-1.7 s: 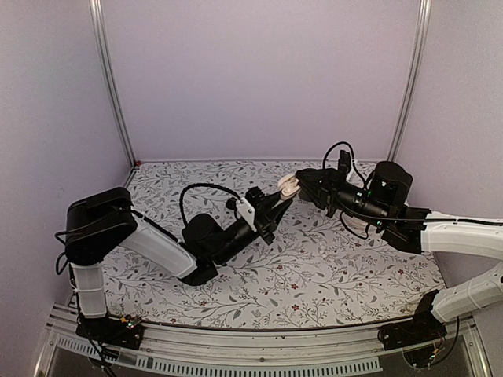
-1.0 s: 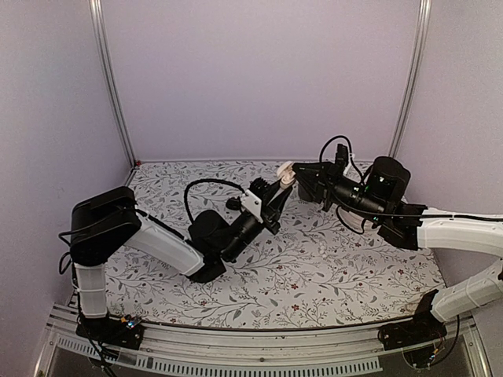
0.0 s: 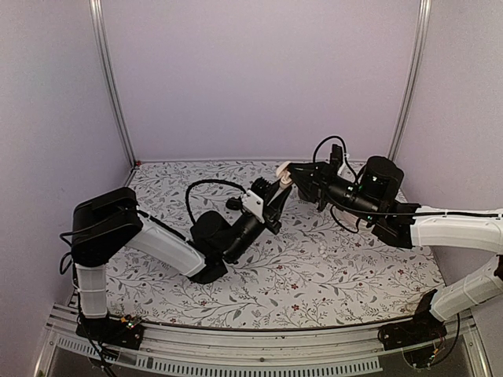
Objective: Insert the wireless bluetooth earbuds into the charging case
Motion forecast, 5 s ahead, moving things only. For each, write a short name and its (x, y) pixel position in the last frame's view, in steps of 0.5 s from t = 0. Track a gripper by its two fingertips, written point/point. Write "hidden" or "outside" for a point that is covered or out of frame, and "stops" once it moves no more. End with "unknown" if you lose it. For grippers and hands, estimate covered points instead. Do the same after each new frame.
cream earbud charging case: (284, 174) (284, 176) (283, 177) (283, 179) (284, 183) (285, 186) (286, 187) (287, 188) (286, 186) (268, 180) (236, 179)
robot's left gripper: (284, 183)/(290, 187) (284, 182)/(290, 187) (283, 183)/(289, 187) (284, 185)/(290, 189) (284, 188)/(290, 192) (285, 189)/(291, 193) (285, 190)/(291, 195) (285, 192)/(291, 196) (282, 191)/(288, 196) (267, 183)/(272, 187) (226, 185)/(230, 190)
robot's right gripper: (288, 168)/(288, 172) (286, 170)/(286, 175) (282, 170)/(284, 175) (281, 170)/(284, 177) (281, 173)/(286, 181) (283, 175)/(289, 183) (285, 176)/(291, 184) (286, 178)/(292, 185) (290, 182)/(298, 189) (308, 180)/(318, 187) (289, 248)/(299, 248)

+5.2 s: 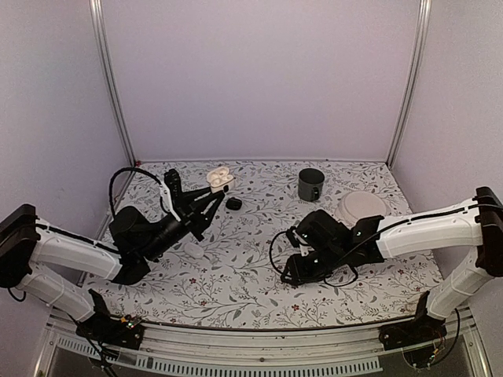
robot's right gripper: (282, 278)/(292, 277) (278, 294)/(289, 293) (280, 285)/(292, 284) (295, 283)/(305, 281) (301, 279)/(310, 277) (293, 276)/(302, 273) (291, 281)/(299, 277) (288, 281)/(294, 278) stops

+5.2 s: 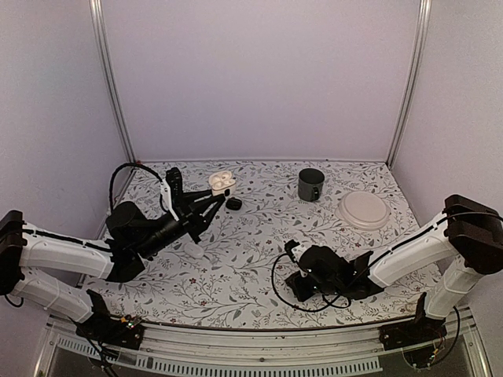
cream earbud charging case: (222, 184) (222, 192) (222, 200) (223, 206) (230, 210) (242, 221) (255, 235) (268, 247) (275, 251) (270, 249) (243, 226)
robot's left gripper: (219, 192)/(223, 196) (219, 193)/(223, 197) (219, 206)/(223, 210) (218, 213)/(222, 218) (226, 218)/(229, 223) (236, 230)/(239, 235) (251, 240)/(254, 246) (262, 249)/(264, 256) (269, 255)/(271, 262) (264, 253)/(266, 259) (239, 232)/(243, 237)
robot's right gripper: (287, 282)/(292, 279) (288, 282)/(292, 280) (289, 282)/(292, 280) (294, 283)/(297, 281) (298, 274)/(301, 273) (301, 267)/(304, 266) (295, 253)/(298, 251) (294, 250)/(296, 248) (294, 255)/(297, 253) (304, 248)/(309, 246) (316, 214)/(322, 215)

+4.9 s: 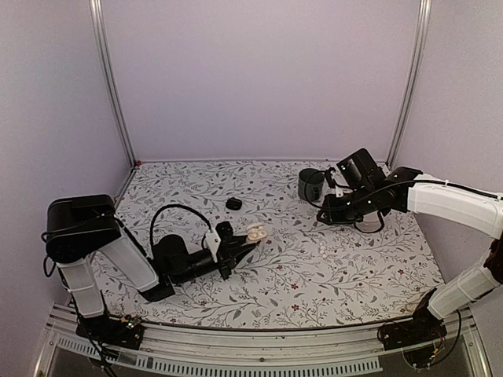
cream earbud charging case: (256, 233) (206, 205) (203, 190) (238, 200) (267, 218) (261, 215) (270, 218) (268, 220) (284, 225) (301, 231) (310, 234)
robot's left gripper: (250, 238)/(254, 244) (203, 212)/(208, 215) (201, 199)/(206, 202) (223, 206)/(226, 211) (261, 225)/(261, 231) (254, 221)/(254, 225) (264, 220)/(263, 224) (261, 223)/(262, 224) (250, 192)/(262, 188) (203, 216)/(221, 213) (196, 214)/(220, 213)
robot's right gripper: (318, 218)/(324, 218) (312, 209)/(319, 210) (315, 209)/(321, 210) (311, 212)/(318, 213) (266, 204)/(274, 204) (282, 190)/(290, 191) (265, 208)/(272, 208) (294, 198)/(302, 199) (304, 198)/(314, 200) (304, 202)/(317, 205) (303, 204)/(324, 209)

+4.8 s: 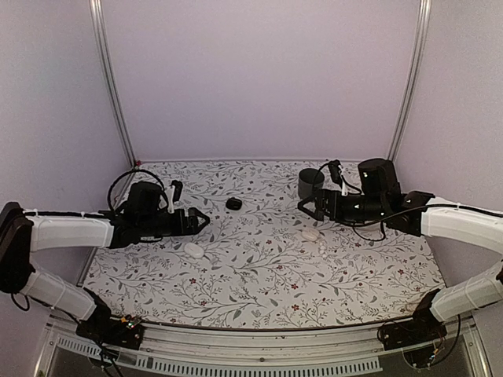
white oblong charging case: (194, 251) (194, 251) (194, 251) (194, 251) (194, 251) (194, 251) (194, 251) hidden hidden hidden (228, 213)
robot's left gripper: (188, 223)/(209, 221) (210, 198)/(233, 200) (206, 212)/(229, 215) (196, 213)/(220, 216) (170, 208)/(195, 208) (149, 215)/(175, 209) (166, 251)/(194, 242) (177, 253)/(206, 245) (185, 255)/(203, 249) (194, 240)/(205, 239) (225, 216)/(233, 220)
robot's right gripper: (300, 205)/(320, 209) (313, 204)/(334, 211) (317, 205)/(339, 211) (318, 208)/(340, 214) (329, 198)/(354, 206) (333, 197)/(358, 203) (328, 203)/(352, 209) (328, 204)/(352, 209) (327, 204)/(350, 208) (317, 210)/(338, 213) (276, 208)/(294, 207)

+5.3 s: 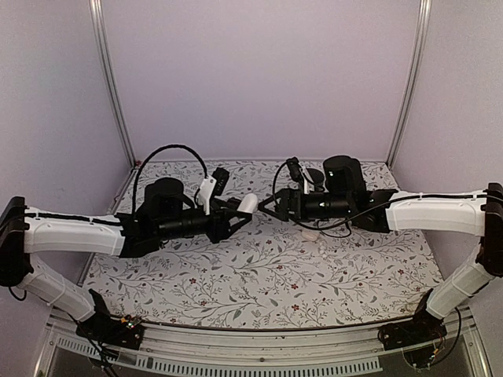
white oblong charging case: (247, 206) (260, 215) (261, 218) (272, 202) (274, 188) (274, 181) (288, 172) (284, 188) stops
robot's left gripper: (243, 211)/(250, 217) (256, 219)/(262, 226) (255, 219)/(265, 231) (247, 217)/(260, 236) (255, 203)/(257, 214) (250, 183)/(264, 208) (248, 176)/(264, 200) (259, 185)/(270, 202) (266, 181)/(275, 195) (274, 181)/(281, 193) (275, 182)/(281, 191)
robot's right gripper: (260, 207)/(275, 209) (257, 206)/(269, 210) (258, 209)/(263, 212) (271, 191)/(274, 193) (278, 175)/(278, 174) (276, 168)/(276, 169) (289, 160)/(291, 167) (286, 177)/(288, 186) (284, 179)/(286, 187) stops

